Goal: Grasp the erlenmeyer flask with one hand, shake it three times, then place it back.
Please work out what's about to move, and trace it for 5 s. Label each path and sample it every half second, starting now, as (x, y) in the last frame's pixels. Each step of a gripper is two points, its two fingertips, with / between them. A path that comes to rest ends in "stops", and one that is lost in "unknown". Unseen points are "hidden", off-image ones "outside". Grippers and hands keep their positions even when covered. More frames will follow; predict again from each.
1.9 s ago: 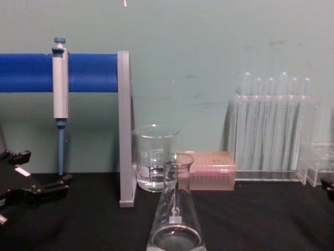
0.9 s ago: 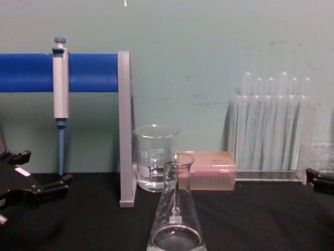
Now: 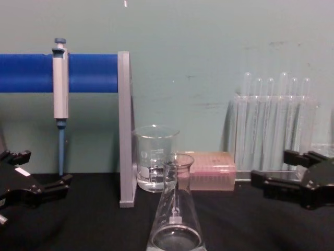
glass erlenmeyer flask: (176, 215) (176, 215) (176, 215) (176, 215) (176, 215) (176, 215) (176, 215) (176, 215) (177, 215) (181, 207) (189, 189)
robot's right gripper: (253, 175)/(285, 154) (220, 181)/(249, 156) (197, 184)/(223, 158) (180, 186)/(205, 161) (159, 189)/(184, 164) (152, 191)/(178, 167) (152, 191)/(178, 168) (153, 191)/(177, 169) (158, 184)/(171, 173) (159, 184)/(171, 173) (163, 181)/(175, 170)

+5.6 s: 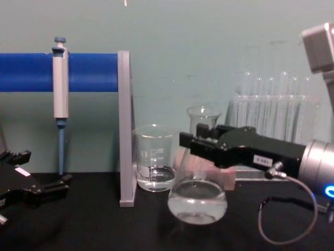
glass erlenmeyer flask: (199, 167) (215, 155) (217, 157) (191, 167) (175, 174) (195, 159) (243, 146) (289, 140) (284, 141) (241, 150) (230, 151)
robot's right gripper: (183, 135)/(197, 128) (202, 121)/(217, 115) (204, 124)/(220, 118) (174, 132)/(190, 124) (156, 138)/(172, 128) (178, 125)/(194, 116) (229, 113)/(246, 107) (277, 108)/(296, 103) (271, 110)/(289, 105) (226, 118)/(243, 111) (185, 124)/(201, 115)

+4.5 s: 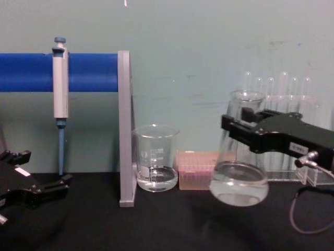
glass erlenmeyer flask: (241, 150) (230, 151) (220, 153) (210, 154) (256, 146) (284, 143) (272, 145) (241, 146) (208, 155) (195, 160) (192, 163)
robot's right gripper: (226, 118)/(243, 111) (185, 124)/(201, 115) (169, 128)/(185, 118) (195, 120)/(212, 112) (245, 111)/(262, 105) (276, 111)/(294, 106) (270, 112)/(288, 107) (232, 112)/(249, 106) (190, 121)/(206, 114) (178, 126)/(193, 119) (176, 128)/(191, 120)

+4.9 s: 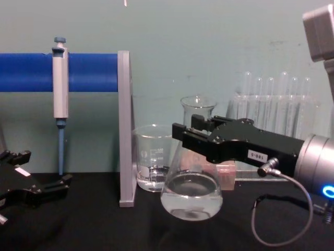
glass erlenmeyer flask: (193, 161) (189, 171) (187, 186) (183, 195) (179, 205) (178, 208) stops
robot's right gripper: (176, 127)/(192, 119) (172, 138)/(187, 129) (169, 153)/(184, 144) (164, 163)/(179, 154) (161, 172)/(175, 162) (159, 176)/(173, 166) (158, 178)/(172, 169) (159, 178)/(173, 169) (158, 178)/(173, 168) (151, 183)/(180, 165) (150, 184)/(181, 164)

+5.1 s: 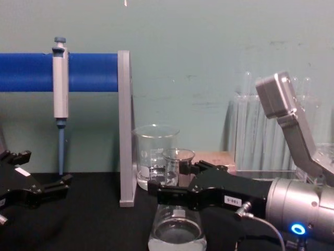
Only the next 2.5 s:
robot's right gripper: (150, 184)/(181, 164) (164, 177)/(194, 158) (195, 173)/(226, 155) (243, 150)/(279, 139) (257, 152)/(295, 145) (258, 168)/(296, 162)

